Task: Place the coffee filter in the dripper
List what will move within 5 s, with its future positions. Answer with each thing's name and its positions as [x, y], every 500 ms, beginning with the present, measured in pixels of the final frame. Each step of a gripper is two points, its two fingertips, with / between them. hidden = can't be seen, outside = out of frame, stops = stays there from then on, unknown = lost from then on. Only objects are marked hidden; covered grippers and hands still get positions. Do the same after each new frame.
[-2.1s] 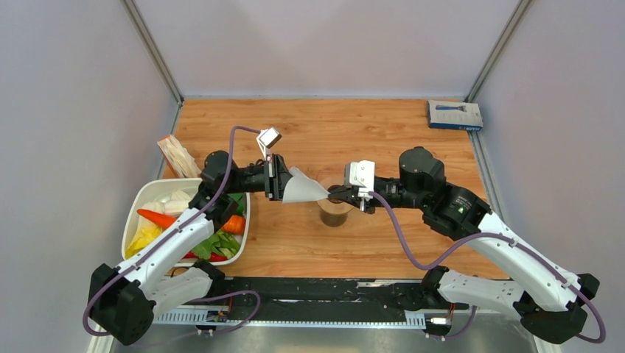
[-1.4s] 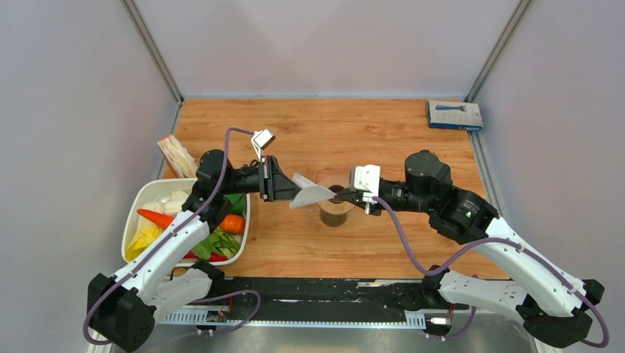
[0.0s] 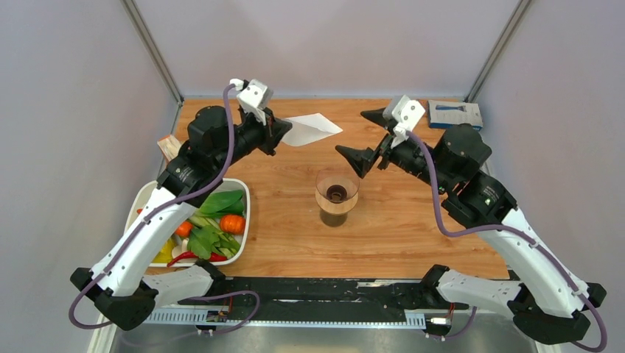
white paper coffee filter: [310, 129] [312, 147] [314, 158] [314, 163] [316, 162] [312, 164] [315, 161] [317, 142] [316, 121] [310, 106] [314, 103]
robot's left gripper: [291, 124]/[291, 124] [303, 142]/[303, 142] [308, 155]/[308, 155] [314, 162]/[314, 162] [321, 169]/[321, 169] [303, 160]/[307, 168] [308, 157]/[310, 160] [297, 121]/[297, 121] [296, 111]/[296, 111] [296, 109]/[296, 109] [302, 109]/[302, 109]
robot's right gripper: [337, 146]/[361, 114] [351, 160]/[364, 135] [338, 155]/[339, 150] [333, 157]/[333, 157] [329, 163]/[329, 163] [338, 167]/[338, 167] [337, 162]/[337, 162] [344, 145]/[370, 114] [338, 120]/[369, 100] [323, 110]/[350, 96] [319, 104]/[336, 99]

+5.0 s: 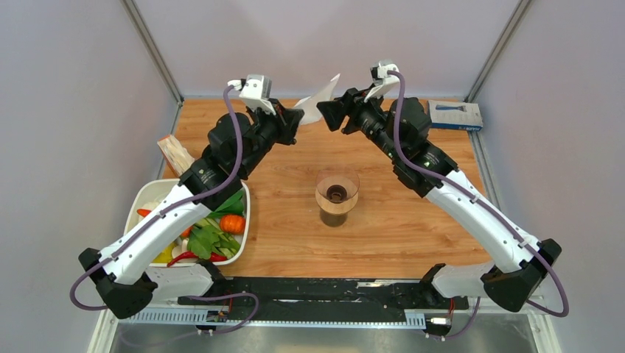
white paper coffee filter: [314, 103] [312, 120] [317, 125] [324, 132] [327, 132] [326, 128] [325, 125] [325, 129] [327, 134] stops
robot's left gripper: [303, 110]/[303, 110] [305, 116]/[305, 116] [305, 116]/[305, 116] [297, 121]/[315, 134] [313, 122]/[330, 141] [319, 129]/[319, 129] [309, 120]/[309, 120] [308, 129]/[309, 129] [305, 113]/[325, 128] [319, 125]/[319, 125] [319, 126]/[319, 126]
robot's right gripper: [320, 103]/[334, 99] [318, 103]/[337, 100] [328, 106]/[328, 106] [330, 118]/[330, 118] [332, 118]/[332, 118] [328, 123]/[335, 119] [328, 132]/[345, 122] [339, 121]/[339, 121] [335, 125]/[335, 125] [336, 119]/[336, 119] [330, 123]/[340, 116]

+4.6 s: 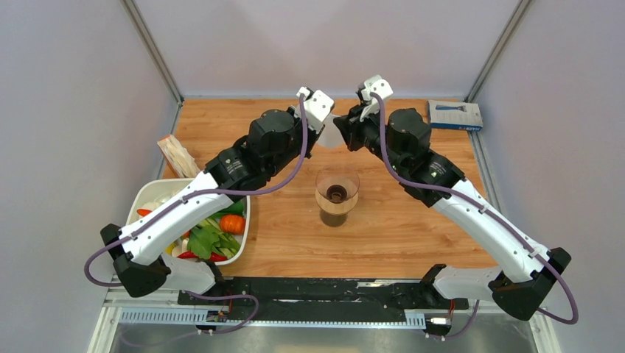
white paper coffee filter: [330, 133] [327, 136] [347, 134] [346, 159] [344, 164] [344, 168] [344, 168] [343, 184] [345, 202] [347, 212] [348, 216]
robot's left gripper: [319, 125]/[319, 125] [320, 128]/[320, 128] [279, 108]/[293, 123] [292, 141]/[294, 151] [308, 158]/[307, 168] [314, 170]/[314, 171] [315, 170]/[315, 170] [315, 184]/[315, 184] [317, 200]/[317, 200] [319, 203]/[319, 203] [320, 204]/[320, 204]
robot's right gripper: [336, 119]/[337, 119] [330, 123]/[338, 117] [345, 124]/[345, 124] [342, 153]/[342, 153] [340, 162]/[340, 162] [339, 164]/[339, 164] [339, 164]/[339, 164] [343, 179]/[346, 150] [342, 199]/[340, 169] [344, 201]/[342, 185] [346, 200]/[346, 197]

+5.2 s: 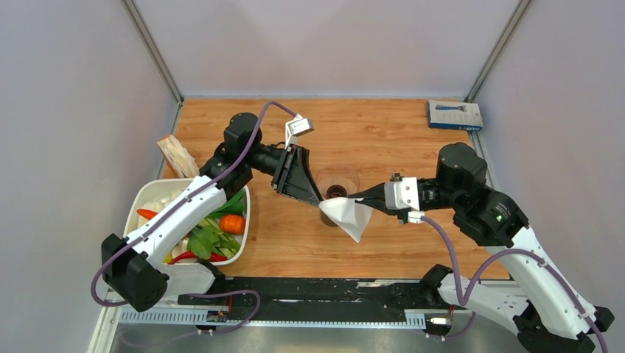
white paper coffee filter: [349, 216] [349, 214] [349, 212] [350, 213] [351, 216] [351, 214] [350, 213] [347, 213] [344, 210] [342, 209] [341, 206]
robot's left gripper: [322, 201]/[319, 203] [326, 191]/[323, 195] [326, 196]/[326, 196] [325, 199]/[325, 199] [327, 201]/[327, 201] [328, 200]/[328, 200] [319, 169]/[316, 175] [315, 186]/[313, 212] [323, 191]/[321, 218] [325, 197]/[324, 210] [323, 204]/[323, 204]
robot's right gripper: [348, 199]/[348, 199] [351, 197]/[351, 197] [349, 197]/[349, 193] [354, 208]/[354, 180] [348, 205]/[347, 183] [351, 198]/[351, 195] [350, 196]/[350, 196] [346, 195]/[346, 195] [343, 192]/[343, 192] stops

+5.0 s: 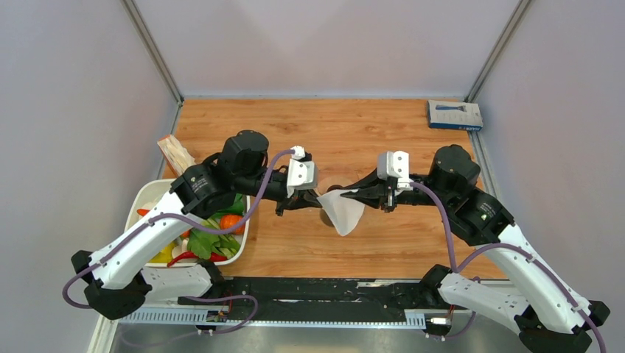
white paper coffee filter: [342, 210] [323, 155] [311, 117] [311, 108] [316, 110] [318, 113] [318, 118] [317, 124] [320, 131] stops
robot's left gripper: [324, 204]/[324, 204] [317, 186]/[317, 186] [305, 139]/[305, 139] [315, 140]/[315, 140] [321, 140]/[321, 140] [322, 142]/[322, 142] [324, 143]/[321, 149] [315, 137]/[314, 148] [316, 138]/[316, 145] [315, 139]/[314, 146] [308, 135]/[308, 135]
robot's right gripper: [340, 193]/[341, 190] [346, 186]/[359, 146] [343, 170]/[359, 136] [314, 149]/[325, 120] [306, 137]/[315, 119] [312, 122]/[318, 114] [318, 114]/[318, 114] [316, 125]/[316, 125] [317, 133]/[317, 133] [320, 136]/[320, 136] [319, 145]/[320, 141]

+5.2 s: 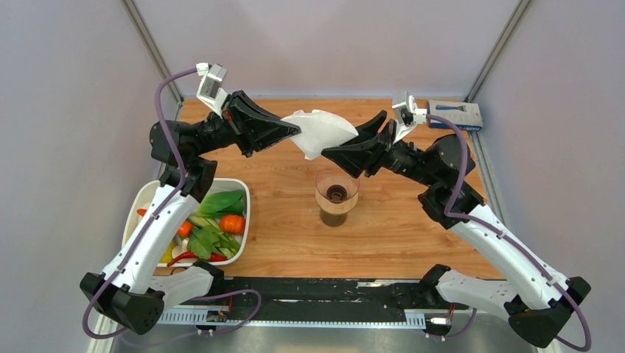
white paper coffee filter: [320, 132] [320, 132] [320, 134] [320, 136] [320, 145] [321, 157] [321, 166] [319, 168] [317, 168] [314, 160] [310, 146]
robot's left gripper: [300, 127]/[300, 127] [300, 125]/[300, 125] [301, 128]/[301, 128] [301, 127]/[301, 139] [299, 138]/[299, 138] [289, 131]/[292, 150] [297, 144]/[299, 156] [302, 149]/[304, 160] [308, 156]/[310, 166] [314, 164]/[314, 164] [310, 147]/[310, 147]
robot's right gripper: [323, 149]/[328, 136] [332, 140]/[336, 129] [336, 135]/[336, 135] [339, 143]/[339, 143] [336, 148]/[336, 148] [340, 164]/[340, 164] [340, 170]/[340, 170] [339, 172]/[339, 172] [337, 171]/[337, 171] [334, 172]/[338, 157] [338, 168]/[355, 135]

